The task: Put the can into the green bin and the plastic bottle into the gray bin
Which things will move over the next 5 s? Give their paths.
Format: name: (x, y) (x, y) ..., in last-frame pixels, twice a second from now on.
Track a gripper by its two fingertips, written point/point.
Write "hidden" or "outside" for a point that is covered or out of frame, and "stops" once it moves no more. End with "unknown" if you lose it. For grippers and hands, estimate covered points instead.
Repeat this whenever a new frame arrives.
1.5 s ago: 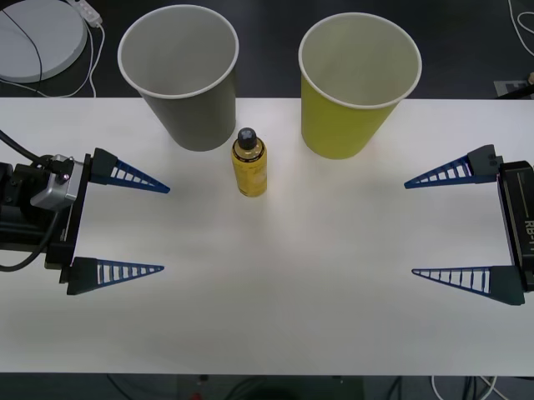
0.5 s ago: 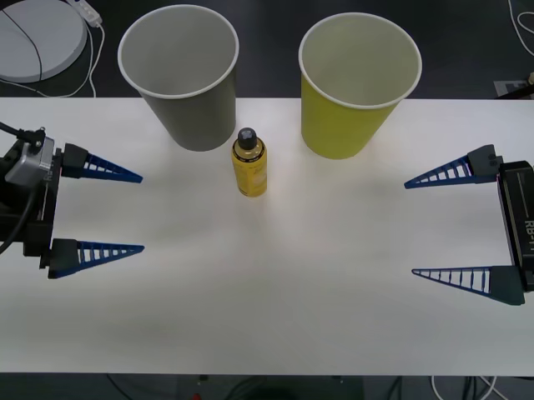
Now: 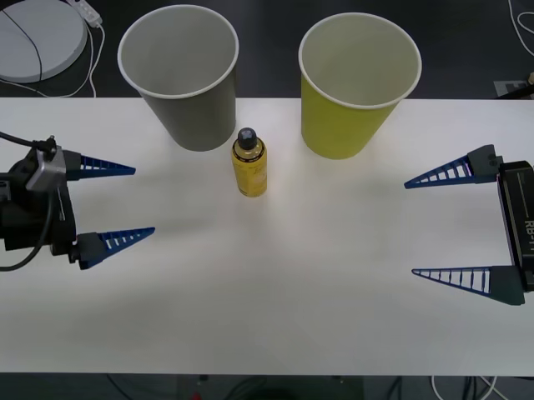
robot's left gripper: (153, 230)/(136, 175) (160, 223)/(137, 170) (172, 221)/(144, 172) (183, 216)/(153, 169) (200, 207)/(170, 162) (221, 198)/(191, 156) (243, 188)/(213, 148) (261, 180)/(231, 140) (273, 175)/(242, 136) (275, 171)/(247, 136) (266, 159)/(258, 150)

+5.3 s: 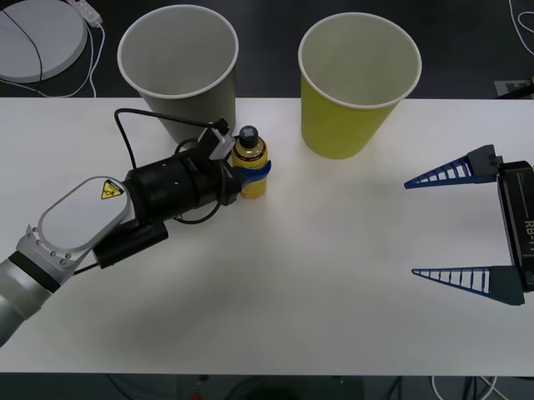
yellow plastic bottle with black cap: (250, 164) (246, 166) (235, 170) (224, 174) (199, 186) (168, 188) (131, 189) (95, 181) (63, 168) (30, 145) (12, 123)
robot's left gripper: (268, 159)/(261, 149) (264, 161)/(257, 151) (257, 164)/(250, 154) (243, 168)/(235, 158) (220, 179)/(210, 169) (187, 179)/(178, 170) (154, 179)/(144, 170) (119, 173)/(109, 164) (88, 162)/(79, 152) (61, 137)/(52, 126) (38, 117)/(29, 105)

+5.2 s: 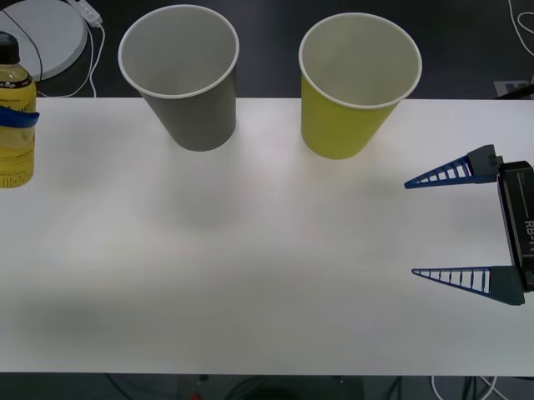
yellow plastic bottle with black cap: (8, 116) (28, 85) (38, 50) (54, 20) (89, 4) (128, 0) (167, 0) (184, 5) (198, 67) (180, 76) (183, 77)
robot's left gripper: (38, 111)/(30, 98) (62, 84)/(55, 72) (72, 55)/(65, 43) (87, 23)/(79, 12) outside outside outside outside (220, 3)/outside (220, 3)/outside (205, 14)/outside

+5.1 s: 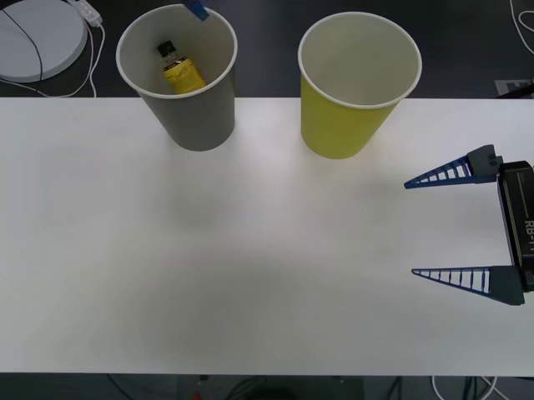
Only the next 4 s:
robot's left gripper: (202, 18)/outside (155, 51)/outside (131, 88)/(117, 37) (114, 135)/(113, 81) (112, 176)/(120, 118) (148, 205)/(150, 144) (174, 246)/(171, 178) (154, 274)/(156, 200) (137, 276)/(142, 202)

